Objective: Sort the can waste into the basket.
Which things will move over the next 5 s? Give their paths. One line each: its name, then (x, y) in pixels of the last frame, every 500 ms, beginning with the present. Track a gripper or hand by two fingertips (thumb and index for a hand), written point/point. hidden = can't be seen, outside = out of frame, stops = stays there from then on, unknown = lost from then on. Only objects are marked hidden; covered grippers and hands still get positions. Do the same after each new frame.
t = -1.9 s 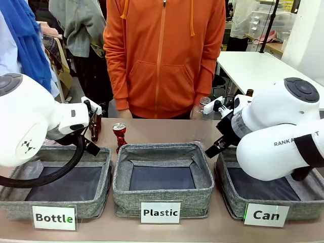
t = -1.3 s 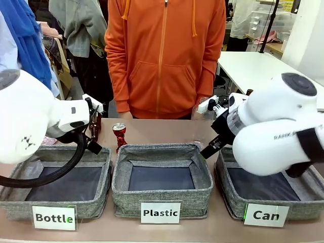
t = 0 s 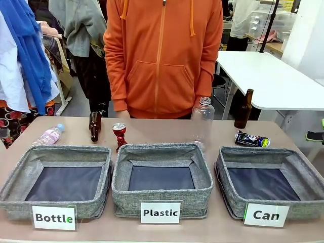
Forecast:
brown glass bottle: (95, 126) (95, 126) (95, 126) (98, 122) (105, 106) (94, 107) (72, 145) (64, 173) (66, 179) (73, 183) (77, 185)
hand on the left: (129, 120)/(125, 125) (129, 116)/(123, 120) (104, 115)/(94, 120) (104, 122)/(93, 128) (105, 98)/(97, 113) (93, 98)/(88, 117) (77, 134)/(60, 150) (76, 162)/(60, 174) (80, 142)/(69, 152) (106, 116)/(101, 119) (115, 120)/(111, 124)
hand on the right: (192, 118)/(196, 125) (192, 118)/(196, 125) (192, 118)/(196, 125) (192, 118)/(196, 125) (192, 118)/(196, 125) (192, 118)/(196, 124) (192, 117)/(196, 124) (191, 116)/(195, 122) (190, 116)/(195, 122) (185, 119)/(190, 125) (179, 119)/(183, 125)
robot's left gripper: outside/(9, 133) (13, 129)/(26, 145) (7, 129)/(21, 145) (9, 129)/(22, 145) (8, 129)/(21, 145) (8, 129)/(21, 145) outside outside outside outside outside
robot's right gripper: (305, 137)/(320, 124) (307, 148)/(318, 133) (308, 147)/(322, 131) (298, 143)/(301, 130) (283, 118)/(265, 118) (281, 119)/(263, 120) (266, 127)/(251, 129) (259, 129)/(246, 133) (254, 134)/(243, 140) (253, 134)/(242, 141) (253, 136)/(243, 143)

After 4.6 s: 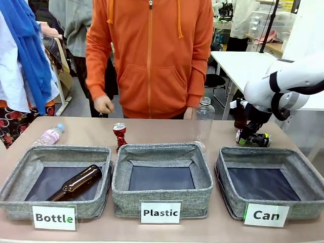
brown glass bottle: (244, 109) (244, 109) (244, 109) (244, 109) (244, 109) (244, 109) (244, 109) (238, 108) (220, 104) (208, 101) (202, 98)
crushed black can: (253, 139) (254, 139) (254, 139) (253, 138) (253, 138) (257, 130) (278, 135) (300, 148) (298, 151) (291, 164) (286, 185)
hand on the left: (113, 111)/(108, 112) (115, 122)/(111, 127) (110, 122)/(106, 127) (115, 122)/(111, 127) (120, 122)/(115, 127) (124, 121)/(119, 126) (125, 120)/(121, 126) stops
hand on the right: (184, 119)/(188, 125) (178, 119)/(181, 125) (179, 118)/(183, 124) (183, 118)/(187, 123) (187, 118)/(192, 123) (211, 111)/(222, 110) (236, 107)/(254, 104) (246, 106)/(258, 111) (231, 103)/(229, 117) (217, 99)/(215, 112) (211, 95)/(205, 109)
robot's right gripper: (252, 135)/(242, 142) (253, 136)/(243, 143) (249, 142)/(246, 144) (248, 142)/(247, 142) (246, 144)/(246, 144) (247, 140)/(247, 140) (266, 133)/(266, 133) (306, 174)/(306, 174) (293, 159)/(304, 173) (286, 153)/(300, 170) (282, 149)/(295, 166)

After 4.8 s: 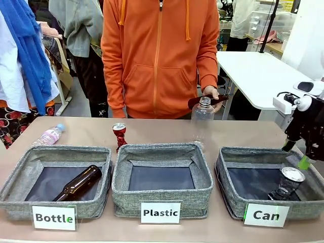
brown glass bottle: (208, 101) (194, 94) (167, 88) (131, 97) (85, 120) (50, 169) (54, 179) (56, 181) (59, 182) stops
hand on the left: (126, 121)/(121, 126) (129, 118)/(125, 124) (138, 104)/(133, 110) (121, 98)/(110, 107) (94, 103)/(77, 113) (69, 154)/(47, 158) (79, 163)/(58, 165) (102, 140)/(90, 144) (120, 122)/(116, 127) (120, 122)/(116, 127) (123, 120)/(119, 125)
hand on the right: (217, 99)/(215, 111) (201, 91)/(191, 105) (173, 81)/(168, 90) (174, 94)/(175, 102) (179, 112)/(184, 116) (191, 115)/(195, 120) (189, 114)/(193, 120) (183, 117)/(187, 123) (179, 119)/(183, 124) (180, 119)/(184, 124) (182, 119)/(185, 125)
robot's left gripper: outside outside outside outside outside outside outside outside outside (57, 103)/(62, 116) (79, 138)/(81, 132)
robot's right gripper: (285, 152)/(297, 167) (275, 143)/(285, 154) (272, 114)/(284, 100) (274, 103)/(285, 80) stops

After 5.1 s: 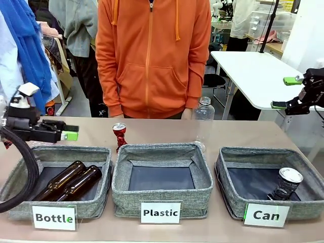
small plastic bottle with pink label and blue cap: (48, 137) (48, 137) (64, 125) (79, 113) (95, 101) (133, 121) (156, 146) (170, 173) (168, 171) (169, 176) (170, 178)
hand on the left: (124, 120)/(119, 125) (113, 108)/(108, 112) (106, 102)/(100, 111) (99, 97)/(91, 111) (92, 91)/(83, 110) (134, 112)/(120, 132) (152, 113)/(142, 130) (153, 102)/(155, 110) (127, 117)/(124, 123) (118, 121)/(114, 127) (117, 121)/(113, 127)
hand on the right: (182, 119)/(185, 125) (186, 120)/(190, 125) (187, 120)/(191, 125) (188, 120)/(192, 125) (189, 119)/(193, 125) (190, 119)/(194, 125) (189, 119)/(193, 125) (188, 119)/(192, 125) (182, 120)/(187, 125) (180, 119)/(184, 125) (181, 117)/(185, 123)
robot's left gripper: (77, 137)/(79, 129) (78, 138)/(79, 130) (87, 129)/(90, 125) outside outside outside (54, 121)/(65, 119) (64, 121)/(71, 118) (71, 125)/(74, 120) (103, 138)/(104, 127) (113, 144)/(114, 130)

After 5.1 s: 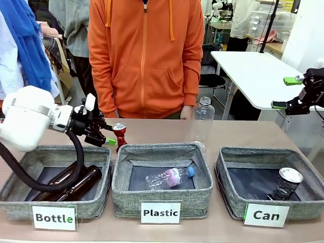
crushed red can: (120, 138) (120, 138) (121, 138) (124, 139) (118, 133) (78, 126) (23, 139) (13, 149) (78, 142) (172, 143) (257, 151)
small plastic bottle with pink label and blue cap: (170, 178) (170, 178) (170, 178) (170, 178) (170, 178) (170, 180) (171, 182) (171, 184) (167, 188) (165, 189) (165, 189)
large clear plastic bottle: (202, 125) (202, 125) (197, 122) (182, 115) (174, 139) (165, 165) (160, 166) (163, 164) (164, 170) (165, 174) (165, 174)
hand on the left: (117, 121)/(112, 127) (120, 121)/(115, 127) (124, 121)/(119, 126) (125, 120)/(120, 126) (124, 120)/(120, 126) (123, 121)/(119, 126) (121, 121)/(117, 127) (118, 121)/(114, 127) outside outside outside
hand on the right: (181, 117)/(185, 123) (182, 109)/(188, 118) (186, 113)/(205, 132) (185, 101)/(174, 126) (184, 117)/(166, 136) (185, 125)/(168, 135) (186, 117)/(179, 118) (181, 117)/(185, 121) (183, 120)/(187, 125) outside outside
robot's left gripper: (115, 143)/(115, 130) (120, 144)/(120, 131) (126, 140)/(125, 136) (126, 138)/(126, 137) (126, 139)/(125, 133) (86, 122)/(87, 116) (7, 136)/(18, 126) (4, 146)/(16, 137) (63, 145)/(74, 136) (186, 135)/(190, 127) (259, 151)/(260, 141)
robot's right gripper: (273, 104)/(284, 81) (273, 104)/(284, 81) (273, 104)/(284, 81) (273, 104)/(284, 81) (273, 104)/(284, 81) (273, 104)/(284, 81) (273, 104)/(284, 81) (273, 104)/(284, 81) (296, 104)/(306, 82) outside outside

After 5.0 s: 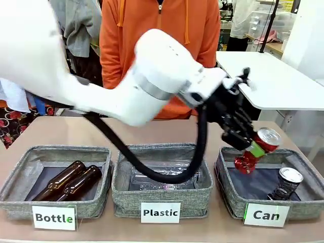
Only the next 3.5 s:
crushed red can: (257, 151) (261, 156) (260, 159) (259, 171) (259, 183) stops
robot's left gripper: (259, 151)/(260, 141) (264, 157)/(264, 147) (263, 155)/(264, 141) (262, 154)/(263, 133) (232, 153)/(233, 137) (148, 131)/(155, 129) (65, 119)/(74, 132) (71, 122)/(80, 135)
robot's right gripper: outside outside outside outside outside (306, 114)/(307, 99) (240, 125)/(240, 107) (234, 127)/(235, 108)

